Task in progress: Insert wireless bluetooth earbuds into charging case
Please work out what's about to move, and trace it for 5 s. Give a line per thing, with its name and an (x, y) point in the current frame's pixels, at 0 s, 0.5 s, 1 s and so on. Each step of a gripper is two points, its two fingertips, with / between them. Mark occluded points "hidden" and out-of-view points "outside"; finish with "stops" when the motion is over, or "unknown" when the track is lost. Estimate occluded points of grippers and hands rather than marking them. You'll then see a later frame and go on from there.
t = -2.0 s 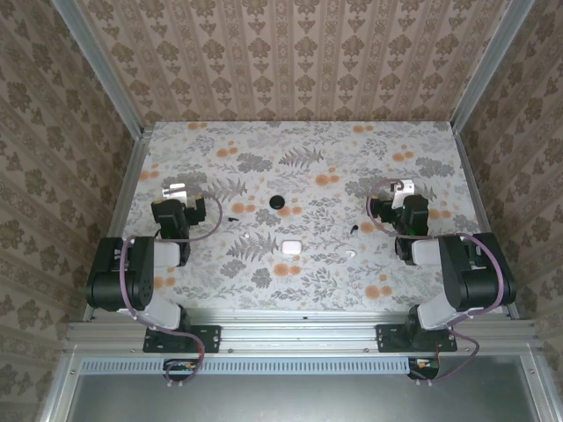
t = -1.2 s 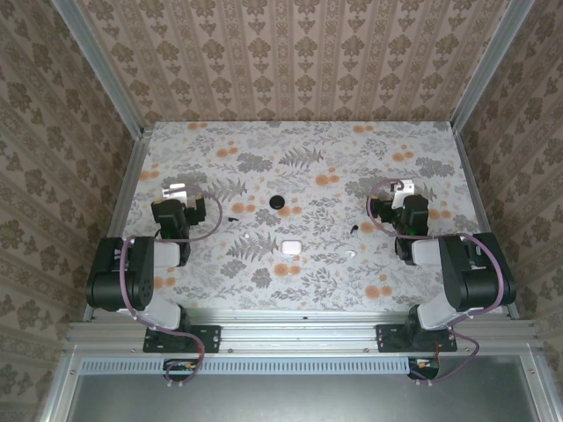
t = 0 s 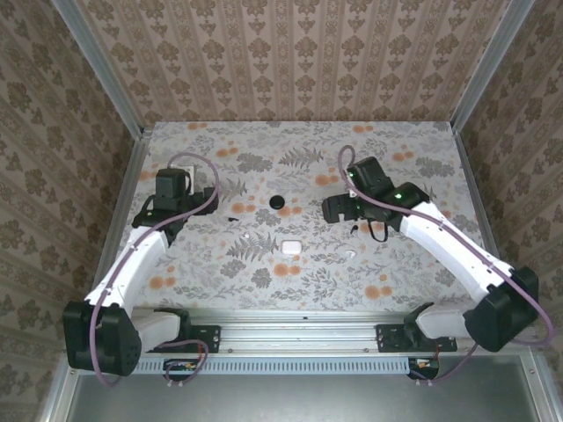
white charging case: (291, 247) (291, 247) (291, 247) (291, 247) (291, 247) (295, 243) (298, 230) (293, 208) (286, 207) (279, 208) (277, 208)
robot's left gripper: (184, 195)/(211, 193) (197, 224)/(220, 219) (192, 233)/(214, 226) (192, 235)/(214, 228) (193, 235)/(214, 228) (196, 227)/(215, 221) (241, 214)/(255, 221) (270, 213)/(281, 227) (276, 204)/(286, 218) (277, 201)/(287, 213) (281, 204)/(286, 210)
robot's right gripper: (330, 210)/(362, 203) (297, 230)/(326, 228) (281, 247)/(307, 246) (278, 250)/(303, 249) (282, 249)/(303, 248) (286, 247)/(304, 246) (292, 214)/(306, 219) (290, 201)/(300, 204) (284, 201)/(292, 204) (278, 204)/(286, 207) (277, 204)/(285, 207)

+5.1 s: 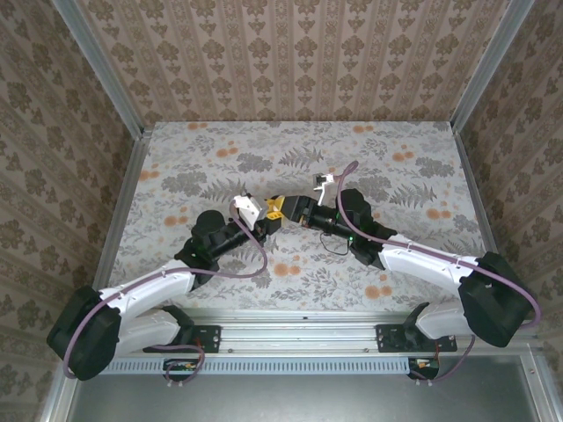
white charging case: (277, 208) (277, 203) (285, 208) (293, 214) (295, 217) (303, 223) (304, 229) (299, 231) (298, 230) stops
robot's left gripper: (282, 205)/(285, 210) (277, 204)/(281, 209) (285, 209)/(287, 214) (294, 214)/(295, 219) (296, 214)/(297, 224) (291, 210)/(293, 231) (292, 220)/(293, 240) (294, 227)/(295, 243) (295, 227)/(296, 238) (296, 229)/(296, 235) (296, 226)/(296, 232)
robot's right gripper: (277, 204)/(285, 206) (296, 200)/(308, 196) (302, 219)/(304, 200) (302, 224)/(300, 208) (303, 221)/(302, 216) (315, 223)/(315, 218) (311, 233)/(310, 229) (305, 231)/(304, 227) (303, 232)/(303, 228) (301, 234)/(299, 219) (301, 229)/(300, 212)

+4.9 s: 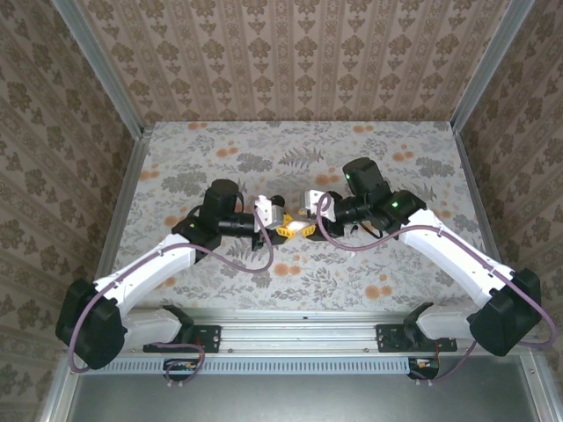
white charging case: (297, 227) (296, 223) (281, 214) (262, 204) (243, 194) (220, 189) (203, 190) (198, 190) stops
robot's left gripper: (296, 227)/(296, 233) (295, 223)/(295, 229) (294, 224)/(294, 230) (283, 215)/(285, 220) (247, 199)/(250, 203) (218, 193)/(223, 194) (204, 197)/(208, 197) (197, 197)/(202, 197) stops
robot's right gripper: (301, 231)/(300, 213) (304, 223)/(304, 206) (307, 210)/(310, 193) (310, 212)/(313, 196) (295, 219)/(299, 206) (267, 212)/(281, 212) (254, 225)/(266, 236) (248, 228)/(255, 239) (245, 228)/(250, 238) (244, 230)/(249, 239) (245, 233)/(249, 240)

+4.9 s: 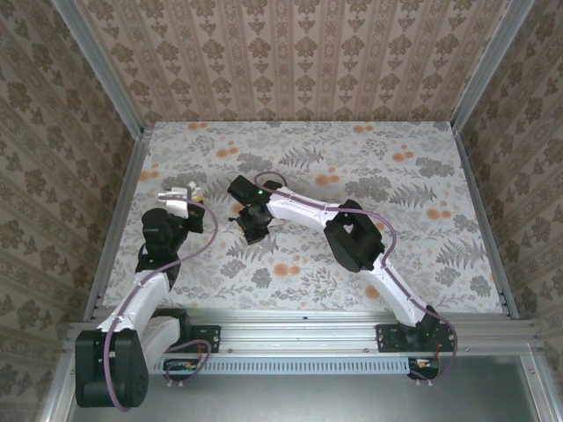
white charging case: (194, 191) (194, 191) (201, 191) (228, 199) (252, 208) (271, 218) (280, 225) (284, 229) (285, 229) stops
white earbud: (245, 236) (244, 235) hidden hidden hidden hidden (298, 216) (292, 227) (294, 229) (298, 229) (302, 229)
robot's left gripper: (195, 197)/(200, 197) (194, 197)/(199, 198) (201, 198)/(206, 198) (230, 207)/(234, 208) (255, 216)/(258, 218) (272, 225)/(274, 228) (281, 231)/(282, 235) (285, 234)/(286, 239) (285, 237)/(286, 242) (283, 232)/(285, 237) (282, 227)/(284, 232)
robot's right gripper: (245, 232)/(249, 240) (246, 234)/(249, 239) (267, 241)/(270, 246) (289, 238)/(293, 242) (300, 224)/(306, 226) (302, 212)/(308, 210) (299, 217)/(303, 211) (293, 227)/(296, 220) (291, 230)/(293, 223) (301, 227)/(306, 223) (306, 225)/(311, 224)

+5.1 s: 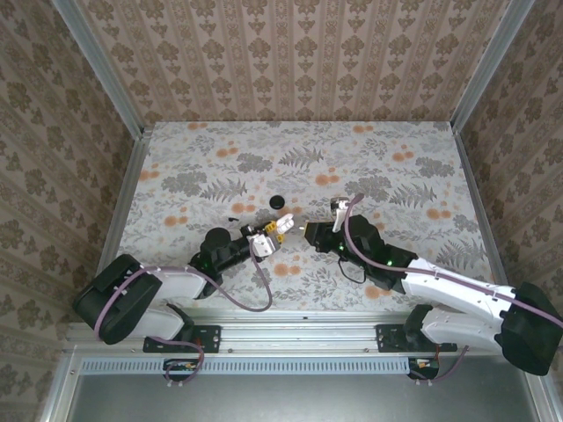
white earbud: (303, 229) (296, 230) (289, 231) (285, 231) hidden hidden hidden hidden hidden (285, 222) (288, 222)
robot's right gripper: (305, 226)/(311, 225) (294, 230)/(299, 231) (286, 228)/(290, 229) (287, 231)/(292, 232) (288, 227)/(294, 229) (285, 227)/(291, 229) (283, 229)/(288, 230) (281, 225)/(292, 228) (288, 220)/(300, 223) (290, 229)/(301, 219) (296, 236)/(302, 221)

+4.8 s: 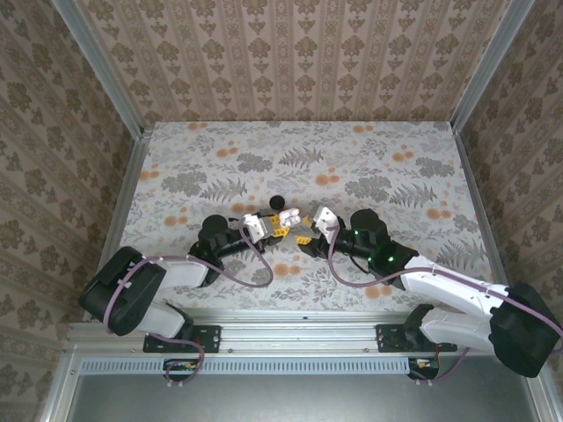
robot's right gripper: (296, 237)/(303, 221) (293, 235)/(297, 224) (290, 228)/(292, 221) (290, 227)/(292, 220) (293, 229)/(297, 218) (298, 237)/(300, 226) (292, 239)/(293, 233) (288, 239)/(289, 233) (293, 238)/(294, 232) (289, 236)/(290, 230) (292, 232)/(293, 225)

